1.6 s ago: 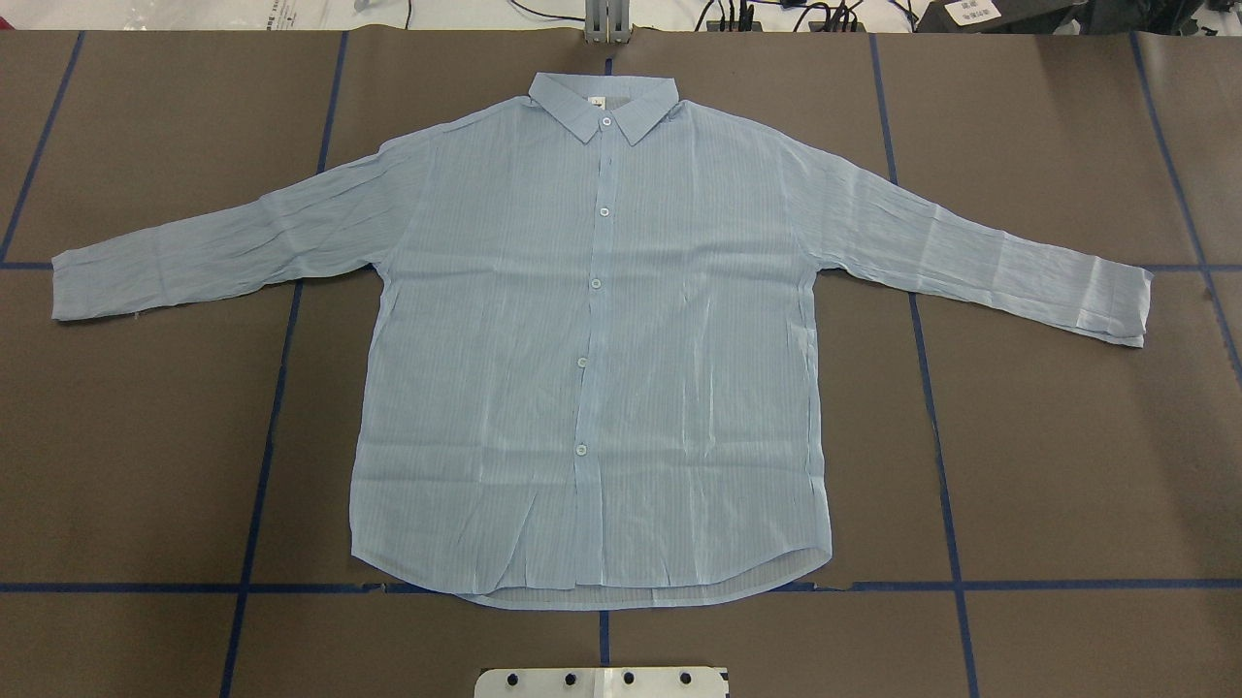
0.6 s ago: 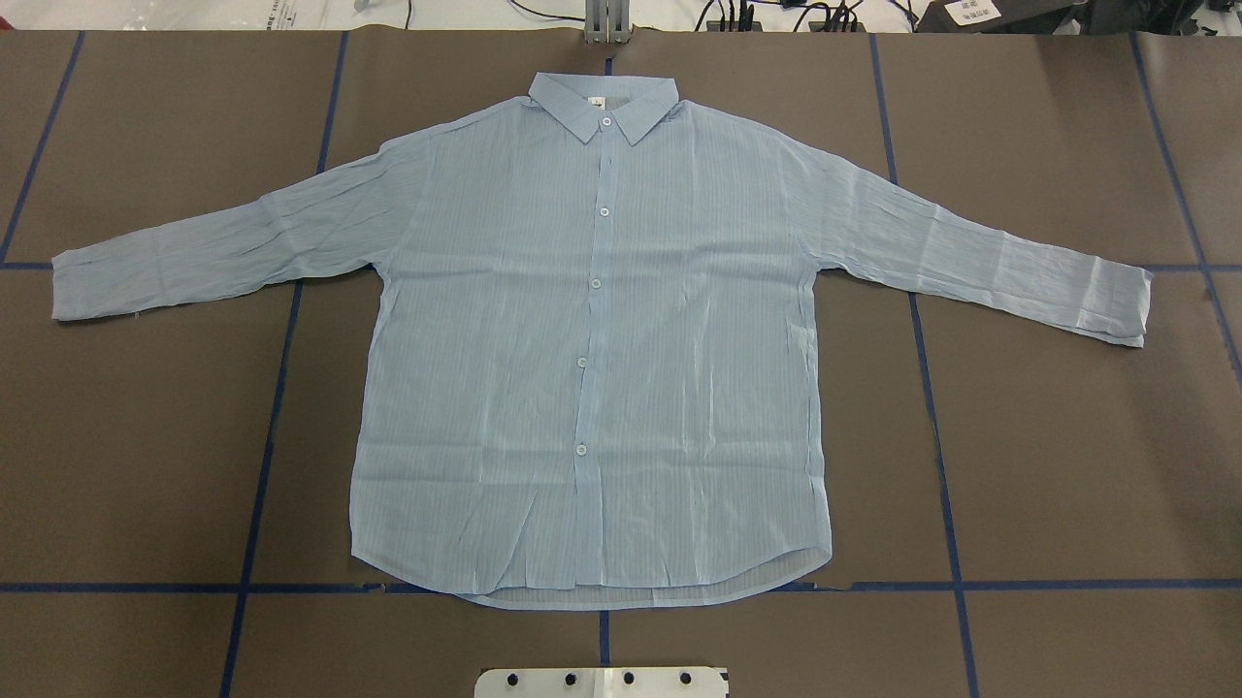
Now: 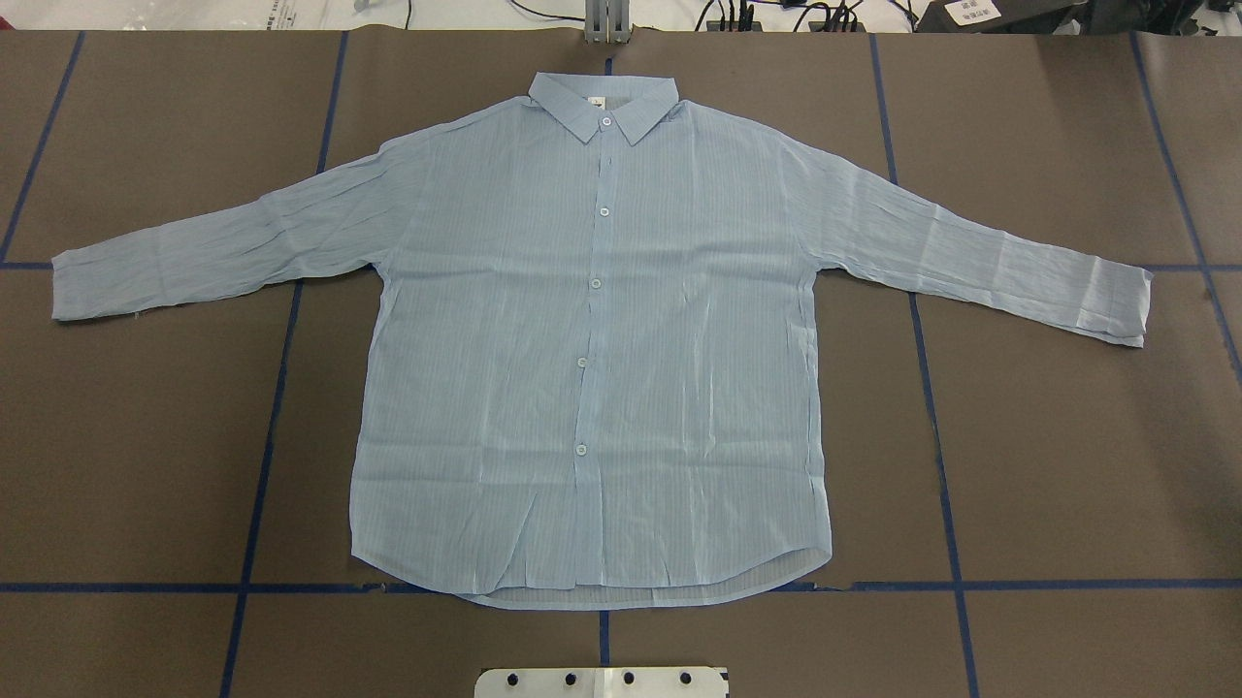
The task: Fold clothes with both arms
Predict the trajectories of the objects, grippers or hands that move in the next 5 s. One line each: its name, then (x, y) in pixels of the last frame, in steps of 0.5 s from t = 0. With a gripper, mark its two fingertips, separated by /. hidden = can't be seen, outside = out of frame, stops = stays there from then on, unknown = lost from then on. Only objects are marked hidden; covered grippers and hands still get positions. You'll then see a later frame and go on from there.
light blue button-up shirt: (596, 335) (596, 335) (596, 335) (596, 335) (596, 335) (596, 335) (596, 335) (594, 335) (591, 334) (576, 335) (561, 338)
robot's right gripper: outside outside (1165, 248)/(1230, 253) (1122, 281)/(1174, 286) (1116, 300)/(1162, 305) (1119, 316)/(1158, 319) (1133, 317)/(1135, 317) (1124, 292)/(1124, 292) (1094, 193)/(1094, 193) (905, 88)/(905, 88) (703, 114)/(703, 114)

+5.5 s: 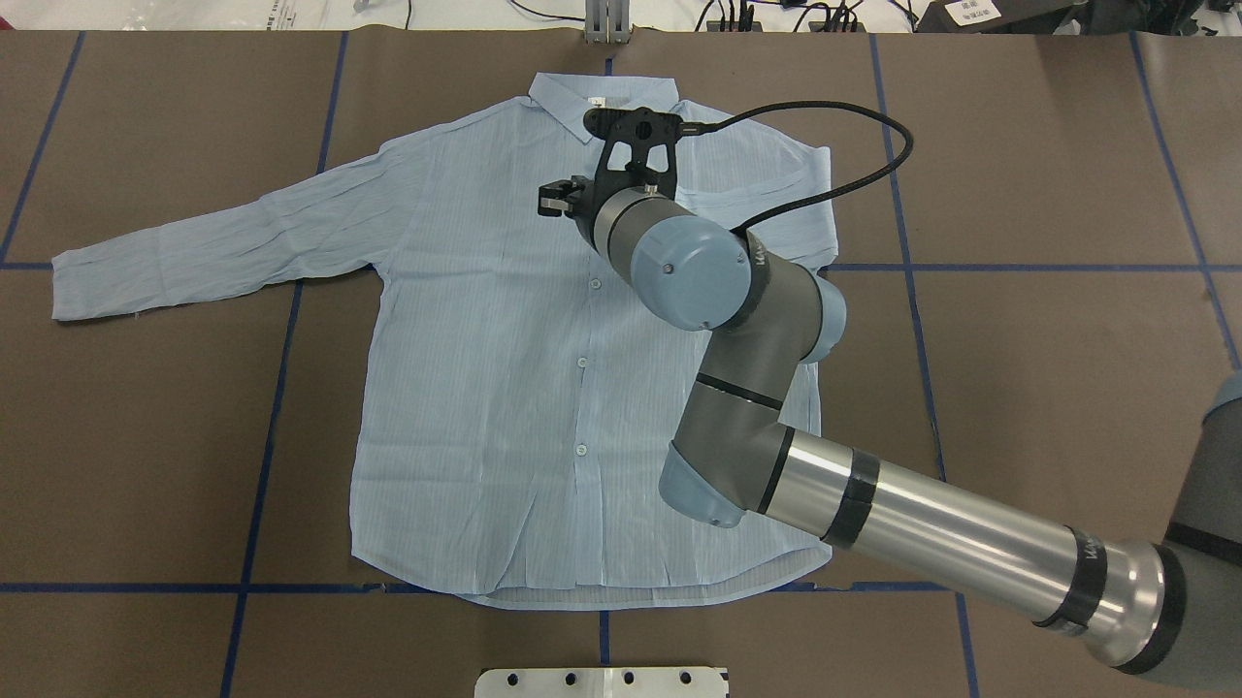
robot's left gripper: outside outside outside outside outside outside outside/(3, 254) (11, 286)/(57, 284) (49, 299)/(89, 297) stops
robot's right gripper: (579, 180)/(579, 180) (517, 208)/(517, 208) (482, 220)/(483, 220) (456, 219)/(488, 219) (597, 110)/(668, 117) (871, 15)/(944, 16) (1020, 32)/(1093, 35) (1044, 48)/(1117, 51) (1049, 54)/(1122, 57) (1053, 59)/(1126, 63) (1055, 62)/(1128, 65)

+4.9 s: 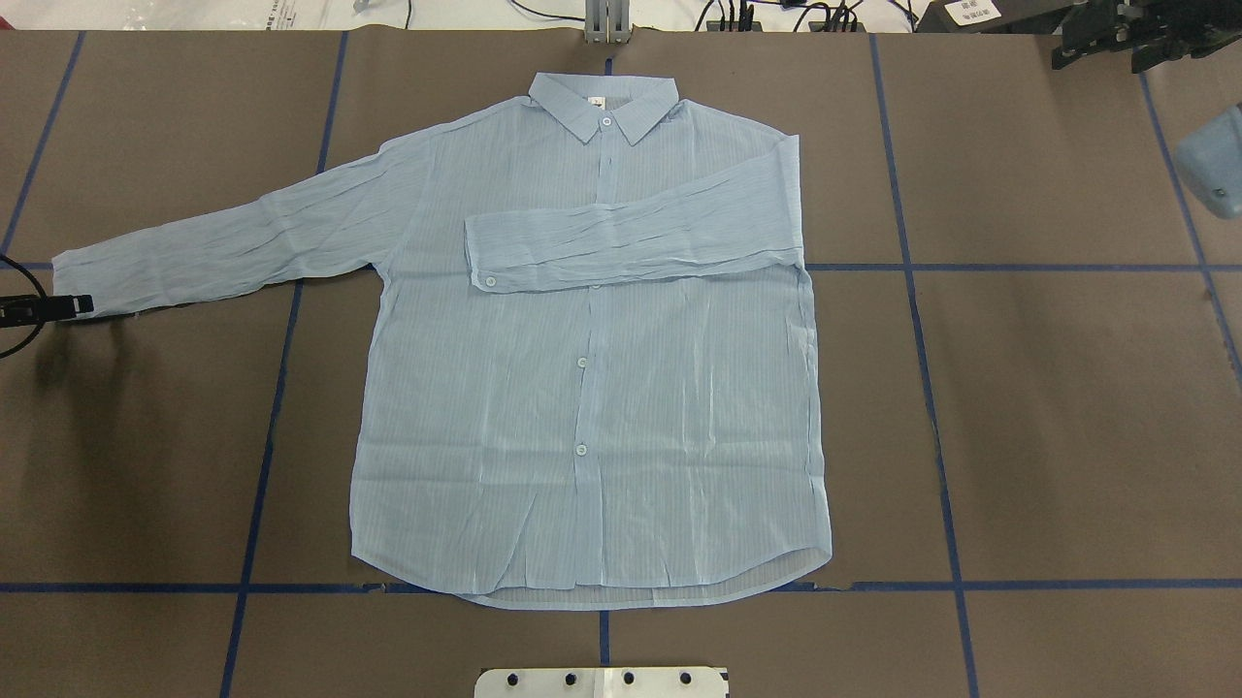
light blue button-up shirt: (541, 341) (541, 341) (541, 341) (541, 341) (541, 341) (546, 341) (557, 341) (579, 341) (589, 347) stops
robot's left gripper: (50, 304)/(90, 303) (48, 305)/(88, 305) (53, 306)/(81, 306) (59, 307)/(75, 307) (67, 308)/(68, 308) (111, 261)/(111, 261) (218, 162)/(218, 162) (410, 77)/(410, 77) (576, 107)/(577, 107) (649, 224)/(650, 224) (687, 285)/(694, 286)

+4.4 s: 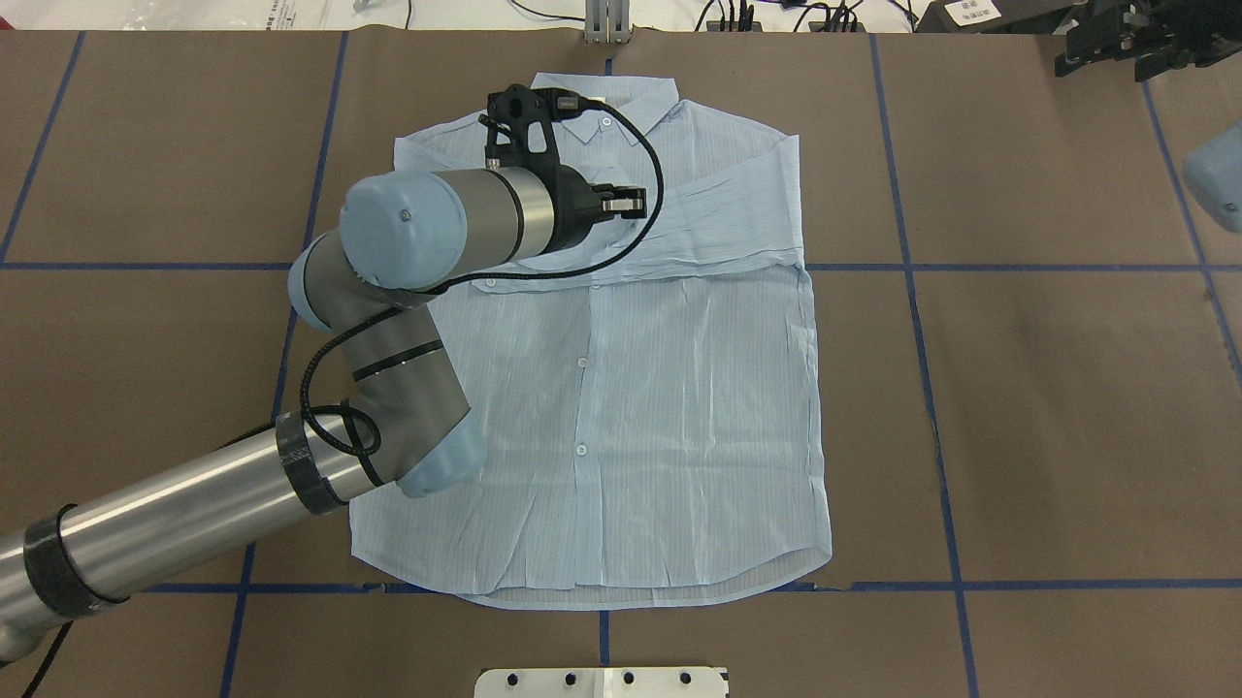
robot's left gripper: (637, 197)/(637, 197) (683, 275)/(685, 275) (671, 296)/(716, 303) (539, 294)/(611, 320) (378, 341)/(453, 357) (325, 452)/(400, 451) (331, 528)/(392, 523) (346, 546)/(375, 544) (362, 545)/(366, 545) (373, 544)/(373, 544) (384, 540)/(384, 540)
robot's right gripper: (1058, 68)/(1131, 73) (1058, 69)/(1131, 73) (1047, 73)/(1120, 79) (943, 142)/(1016, 158) (870, 311)/(945, 330) (829, 404)/(902, 426) (829, 414)/(902, 436) (830, 413)/(903, 435) (830, 417)/(903, 438) (842, 443)/(915, 462) (831, 495)/(897, 510)

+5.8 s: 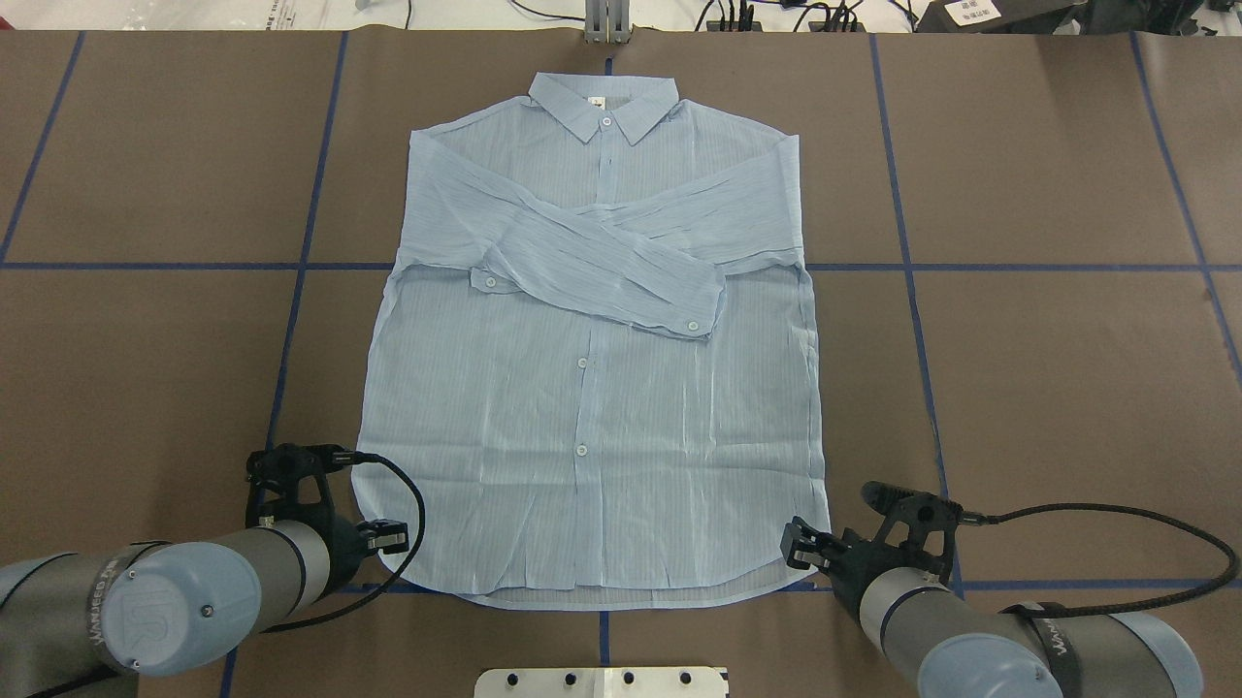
light blue button-up shirt: (598, 351) (598, 351) (598, 351) (600, 359) (612, 401) (624, 443) (627, 424) (624, 372) (621, 326) stops
robot's left gripper: (383, 527)/(384, 527) (383, 525)/(383, 525) (383, 526)/(384, 526) (392, 529)/(392, 529) (378, 585)/(378, 585) (335, 589)/(335, 589) (369, 366)/(369, 366) (354, 245)/(355, 245) (402, 225)/(402, 225) (410, 227)/(411, 227) (408, 223)/(418, 223)
robot's right gripper: (792, 523)/(844, 535) (800, 532)/(838, 540) (810, 543)/(819, 545) (827, 553)/(828, 553) (900, 604)/(900, 604) (925, 587)/(925, 587) (877, 410)/(877, 410) (871, 238)/(871, 238) (834, 209)/(834, 209) (833, 223)/(833, 224) (829, 217)/(841, 221)

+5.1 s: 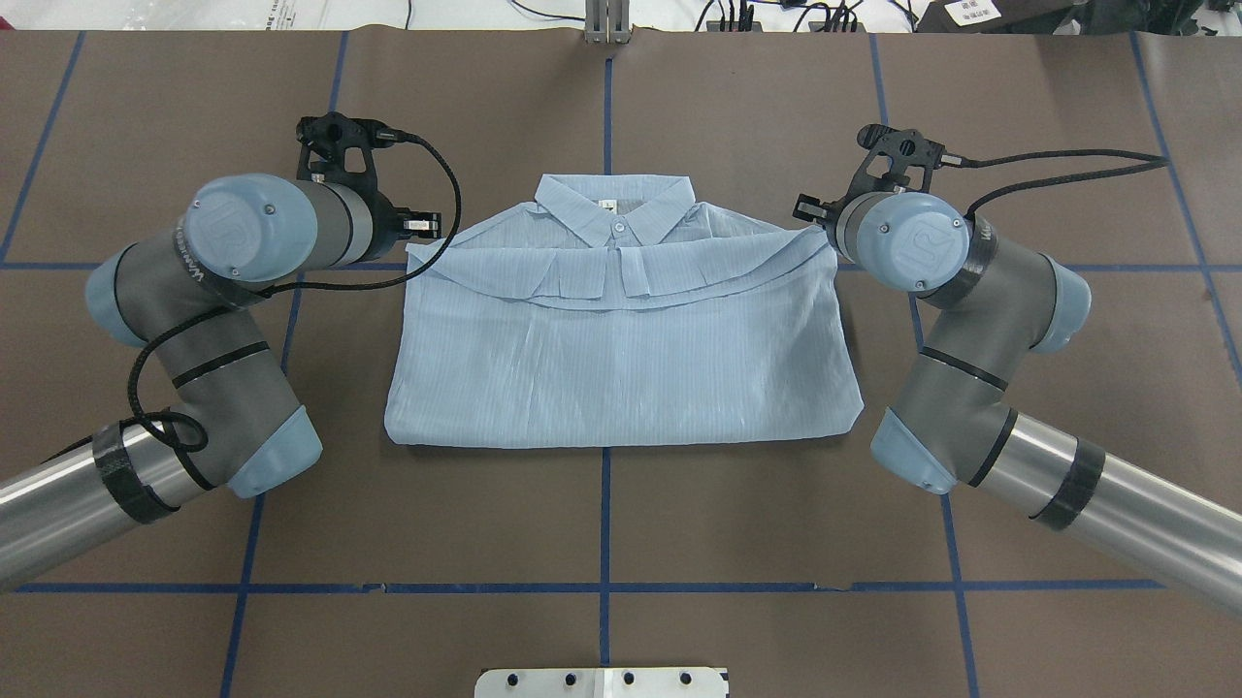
light blue button-up shirt: (621, 326) (621, 326) (621, 326) (621, 326) (612, 324) (597, 320) (577, 310) (546, 286) (515, 263) (501, 252) (501, 252)
robot's left gripper: (403, 221)/(423, 222) (358, 261)/(427, 266) (378, 395)/(444, 396) (386, 422)/(432, 422) (397, 426)/(426, 426) (402, 415)/(403, 415) (317, 274)/(318, 274) (332, 116)/(333, 116) (369, 61)/(384, 63) (330, 90)/(389, 101) (334, 119)/(398, 126)
robot's right gripper: (824, 215)/(846, 221) (804, 205)/(870, 224) (801, 205)/(868, 224) (800, 205)/(867, 224) (801, 206)/(868, 225) (800, 207)/(867, 225) (796, 207)/(863, 225) (792, 207)/(859, 225) (782, 204)/(849, 223) (708, 178)/(770, 209) (652, 201)/(698, 241)

